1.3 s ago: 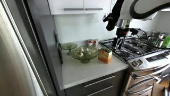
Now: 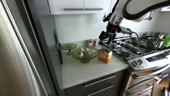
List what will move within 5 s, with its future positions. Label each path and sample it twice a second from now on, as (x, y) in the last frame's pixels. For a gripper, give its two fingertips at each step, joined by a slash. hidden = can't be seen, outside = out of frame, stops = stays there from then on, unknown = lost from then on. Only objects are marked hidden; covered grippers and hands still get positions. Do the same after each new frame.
gripper: (107, 45)/(100, 45) (102, 41)/(94, 40) (101, 40)/(93, 38) (103, 32)/(95, 27) (103, 28)/(96, 21) (99, 21)/(94, 13) (95, 16)/(92, 6) (95, 16)/(91, 7) (93, 15)/(90, 7) (94, 18)/(89, 10) (96, 17)/(90, 10)

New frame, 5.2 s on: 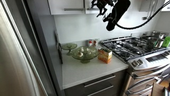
white cabinet door with metal handle: (98, 6) (100, 6) (101, 6) (103, 6) (104, 6) stops
gripper: (97, 17)/(91, 10) (99, 17)/(93, 10) (105, 17)/(98, 10) (110, 17)/(102, 11) (113, 17)/(104, 11) (114, 17)/(106, 11) (115, 17)/(106, 11) (119, 12)/(112, 6) (121, 12)/(114, 5) (122, 2)/outside outside

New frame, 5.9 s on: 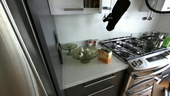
white cabinet door with metal handle: (105, 6) (105, 6) (105, 6) (105, 6) (105, 6) (105, 6) (105, 6) (105, 6) (109, 6) (112, 6) (115, 6)

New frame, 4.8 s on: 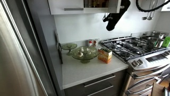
white cabinet door with metal handle: (114, 6) (115, 6) (115, 6) (115, 6) (116, 6) (116, 6) (118, 6) stops
gripper: outside outside outside outside outside outside outside outside outside outside (130, 3)/(114, 6)

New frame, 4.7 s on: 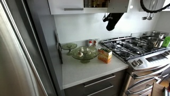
gripper: outside (123, 8)/(107, 10) (108, 23)/(96, 23) (111, 34)/(99, 34) (112, 34)/(100, 34) (111, 42)/(101, 42) (110, 49)/(101, 47) (112, 51)/(103, 49) (110, 51)/(105, 50) (109, 50)/(109, 50) (109, 47)/(109, 47)

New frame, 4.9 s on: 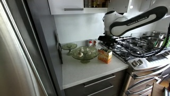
green tea packet: (108, 51) (109, 46) (109, 43) (108, 40) (108, 32) (107, 25) (107, 25) (104, 18) (102, 10) (100, 5) (98, 4)
gripper: (109, 49)/(109, 49) (110, 43)/(110, 43) (110, 38)/(110, 38) (110, 38)/(110, 38) (109, 29)/(109, 29) (109, 22)/(109, 22) (109, 21)/(109, 21) (109, 9)/(108, 9) (105, 2)/(105, 2) (103, 2)/(103, 2) (102, 2)/(102, 2)

